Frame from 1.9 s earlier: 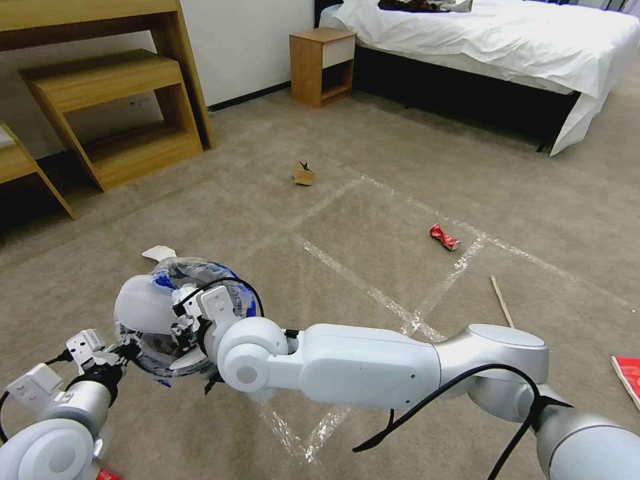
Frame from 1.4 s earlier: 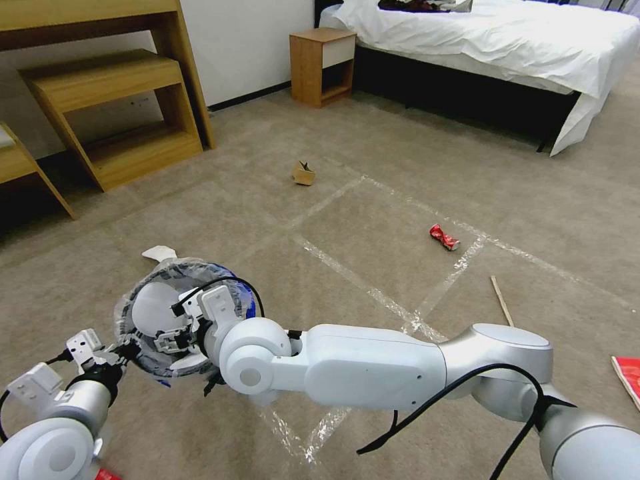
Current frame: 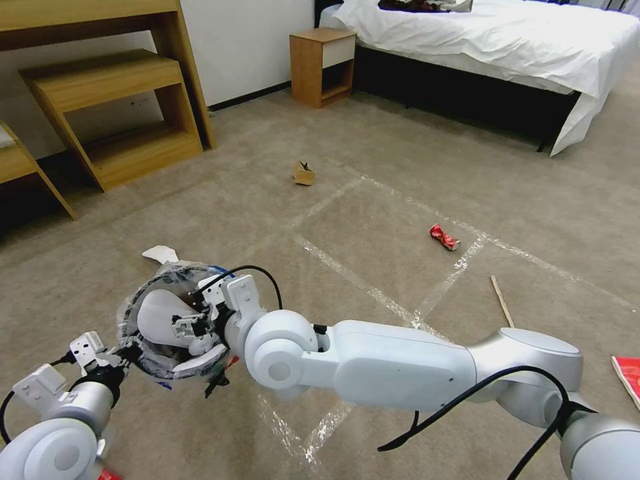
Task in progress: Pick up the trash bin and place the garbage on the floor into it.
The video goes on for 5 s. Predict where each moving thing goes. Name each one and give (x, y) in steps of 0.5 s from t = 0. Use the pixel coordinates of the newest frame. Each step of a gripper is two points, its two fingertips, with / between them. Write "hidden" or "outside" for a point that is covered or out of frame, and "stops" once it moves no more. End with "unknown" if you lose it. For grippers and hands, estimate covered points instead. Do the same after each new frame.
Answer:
trash bin with plastic liner: (185, 322) (183, 321) (182, 321) (175, 319) (167, 317) (165, 318) (165, 318) (165, 318) (165, 318) (173, 324) (177, 327)
white plastic container: (170, 318) (168, 318) (166, 317) (159, 315) (151, 313) (149, 315) (149, 315) (149, 316) (148, 316) (156, 321) (160, 324)
crushed red soda can: (444, 237) (444, 237) (444, 237) (444, 237) (444, 237) (444, 237) (448, 247) (452, 257) (457, 267) (465, 279) (469, 286)
folded brown cardboard piece: (303, 174) (303, 174) (303, 174) (303, 174) (303, 174) (303, 174) (303, 180) (304, 185) (304, 192) (304, 199) (304, 208)
robot's left gripper: (142, 331)/(142, 331) (140, 330)/(140, 330) (138, 330)/(139, 330) (130, 327)/(131, 327) (120, 327)/(121, 327) (118, 327)/(119, 327) (118, 328)/(119, 328) (118, 328)/(119, 328) (117, 327)/(117, 326) (126, 332)/(127, 332) (130, 337)/(131, 337)
robot's right gripper: (218, 297)/(175, 317) (221, 238)/(172, 250) (296, 140)/(257, 143) (445, 99)/(405, 100) (539, 134)/(487, 134) (530, 218)/(472, 221) (508, 240)/(451, 245) (505, 239)/(449, 244) (503, 239)/(447, 243) (500, 235)/(445, 239) (494, 234)/(441, 237)

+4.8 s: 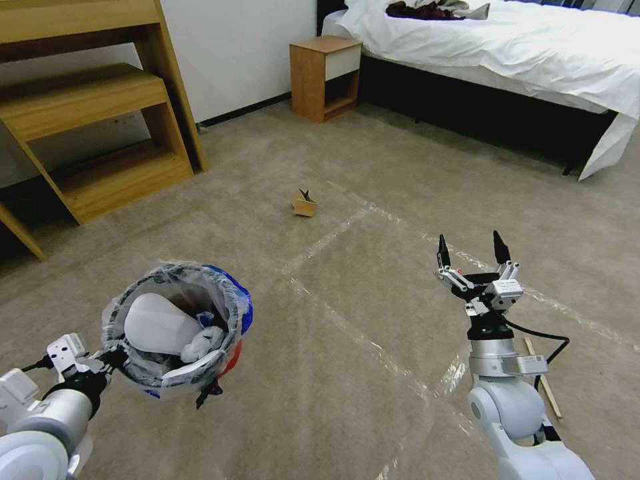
crushed red soda can: (469, 286) hidden hidden (494, 332) hidden (513, 377) (513, 381) (513, 381) (507, 379) stops
folded brown cardboard piece: (304, 204) (305, 213) (305, 222) (305, 231) (304, 242) (303, 253) stops
robot's right gripper: (496, 234)/(442, 238) (491, 233)/(438, 236) (490, 234)/(438, 237) (487, 234)/(435, 237) (486, 234)/(434, 237) (484, 235)/(432, 238) (482, 236)/(432, 239) (481, 236)/(430, 238) (518, 243)/(467, 239) (581, 332)/(529, 311) (557, 380)/(511, 361)

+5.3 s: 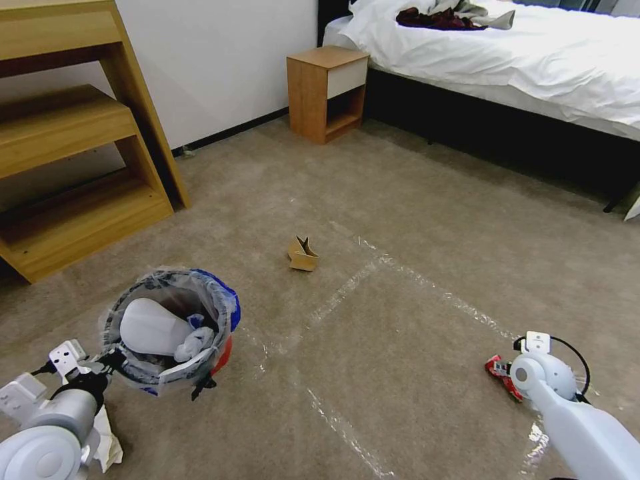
trash bin with plastic liner: (171, 327) (171, 327) (172, 328) (175, 328) (175, 330) (176, 330) (177, 331) (179, 330) (187, 329) (190, 326) (184, 324)
white plastic container: (155, 327) (156, 326) (156, 327) (159, 327) (160, 328) (160, 328) (161, 329) (164, 328) (171, 327) (174, 324) (168, 321)
crushed red soda can: (506, 378) (506, 378) (506, 378) (506, 378) (502, 378) (486, 351) (470, 324) (418, 264) (351, 238) (258, 221) (165, 269)
robot's left gripper: (125, 339)/(125, 338) (126, 338)/(126, 337) (127, 339)/(127, 338) (129, 338)/(130, 337) (130, 339)/(131, 339) (131, 339)/(132, 339) (131, 340)/(131, 339) (134, 339)/(135, 339) (141, 336)/(142, 336) (145, 333)/(145, 333) (139, 332)/(140, 332)
robot's right gripper: (549, 376)/(503, 365) (561, 382)/(514, 376) (546, 390)/(505, 385) (536, 385)/(498, 381) (522, 378)/(492, 376) (510, 377)/(503, 376) (482, 344)/(482, 344) (420, 271)/(420, 271) (353, 249)/(353, 249) (258, 237)/(258, 237) (186, 273)/(185, 274)

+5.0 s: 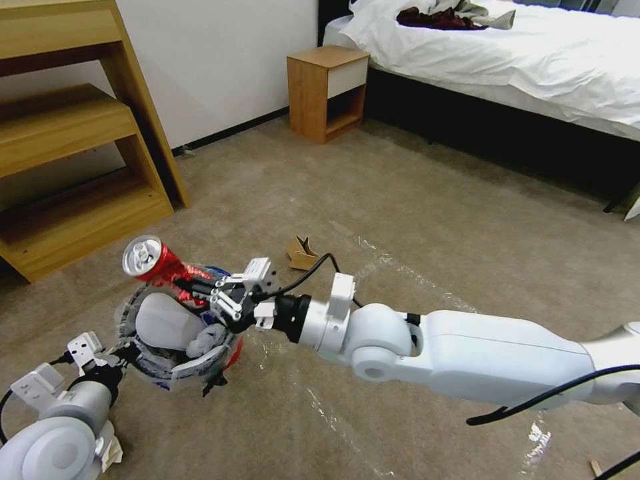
trash bin with plastic liner: (184, 324) (181, 324) (180, 323) (180, 323) (181, 324) (183, 325) (179, 322) (176, 321) (161, 321) stops
white plastic container: (168, 321) (165, 321) (164, 320) (163, 320) (164, 321) (164, 321) (160, 319) (156, 318) (142, 318) stops
crushed red soda can: (165, 269) (168, 292) (169, 301) (174, 308) (190, 318) (205, 328) (203, 327) (200, 326) (188, 325) stops
robot's left gripper: (139, 332)/(140, 332) (137, 332)/(138, 332) (135, 331)/(136, 331) (136, 332)/(136, 332) (137, 333)/(138, 332) (138, 334)/(138, 334) (134, 331)/(135, 331) (131, 331)/(131, 330) (114, 332)/(115, 332) stops
robot's right gripper: (186, 273)/(185, 274) (182, 302)/(181, 302) (179, 310)/(179, 311) (176, 314)/(176, 314) (180, 302)/(163, 324) (192, 289)/(159, 333) (228, 213)/(188, 243) (333, 142)/(295, 154) (453, 137)/(407, 143) (509, 203)/(456, 210) (472, 246)/(423, 251)

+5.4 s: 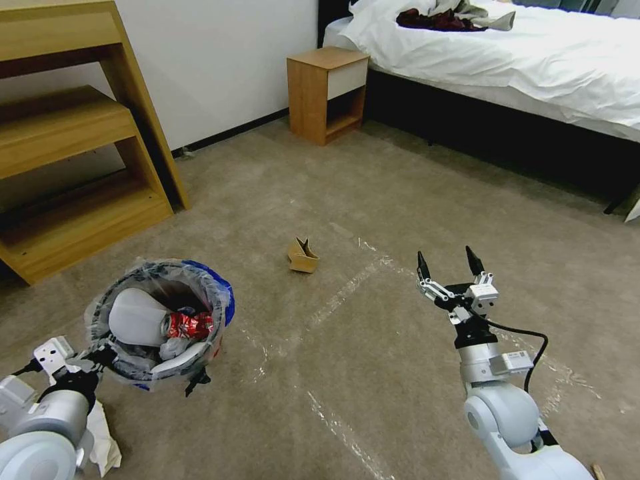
folded brown cardboard piece: (303, 256) (301, 273) (299, 290) (300, 305) (300, 305) (300, 305) (299, 319) (298, 327) stops
robot's right gripper: (468, 249)/(420, 254) (466, 249)/(418, 253) (464, 249)/(417, 253) (460, 248)/(414, 252) (457, 248)/(411, 251) (455, 249)/(409, 253) (451, 249)/(406, 252) (436, 245)/(394, 246) (421, 258)/(384, 251) (396, 300)/(359, 295) (398, 340)/(360, 336)

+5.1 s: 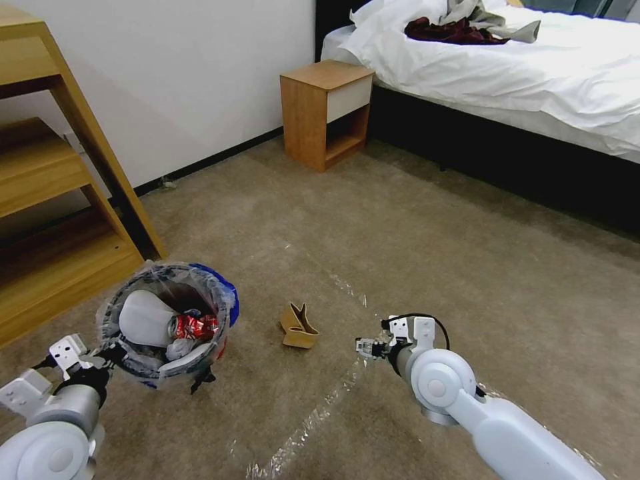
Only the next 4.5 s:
robot's right gripper: (394, 342)/(356, 338) (366, 336)/(330, 336) (355, 316)/(320, 317) (337, 321)/(302, 322) (319, 329)/(285, 332) (316, 331)/(284, 335) (316, 331)/(285, 335) (311, 321)/(281, 327) (313, 320)/(283, 327) (304, 322)/(280, 329)

